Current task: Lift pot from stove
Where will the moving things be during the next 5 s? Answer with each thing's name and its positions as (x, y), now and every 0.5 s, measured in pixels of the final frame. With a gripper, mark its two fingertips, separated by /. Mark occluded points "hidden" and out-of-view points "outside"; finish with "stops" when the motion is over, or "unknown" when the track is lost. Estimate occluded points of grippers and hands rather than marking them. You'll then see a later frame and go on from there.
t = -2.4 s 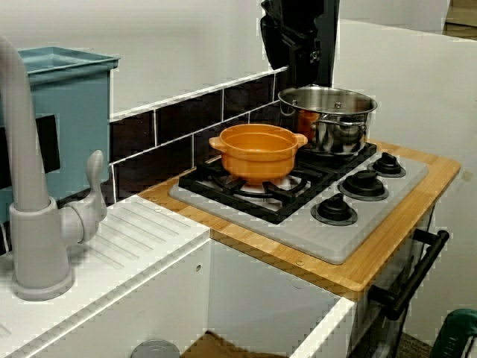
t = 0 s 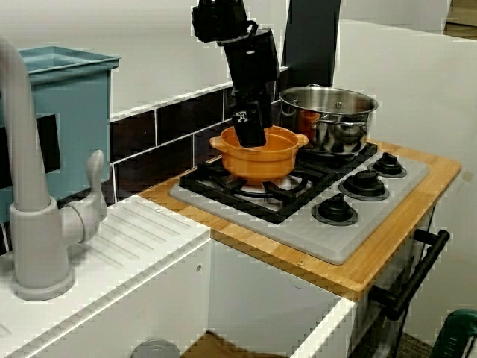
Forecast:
orange pot: (259, 153) (259, 153) (259, 153) (259, 153) (259, 153) (259, 153) (261, 152) (266, 151) (271, 150) (279, 114) (289, 55)
black robot gripper: (253, 146)/(262, 128) (255, 135)/(265, 116) (261, 140)/(268, 119) (275, 169)/(271, 143) (279, 175)/(266, 148) (282, 175)/(261, 147) (286, 171)/(265, 145) (287, 172)/(271, 149) (287, 172)/(277, 153) (295, 134)/(286, 116) (307, 70)/(298, 53)

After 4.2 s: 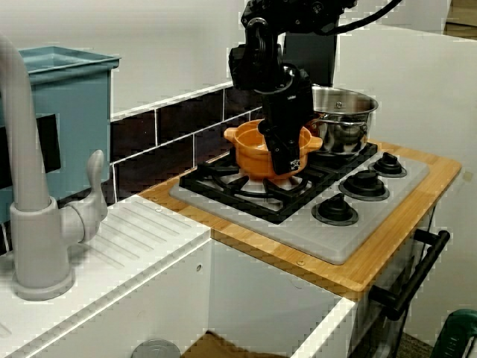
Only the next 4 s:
orange pot: (273, 149) (283, 90) (293, 31) (295, 6) (293, 4) (291, 1) stops
black robot gripper: (288, 172)/(279, 154) (299, 109)/(291, 91) (311, 45)/(302, 28) outside outside outside outside (306, 5)/(300, 0) (306, 7)/(300, 0)

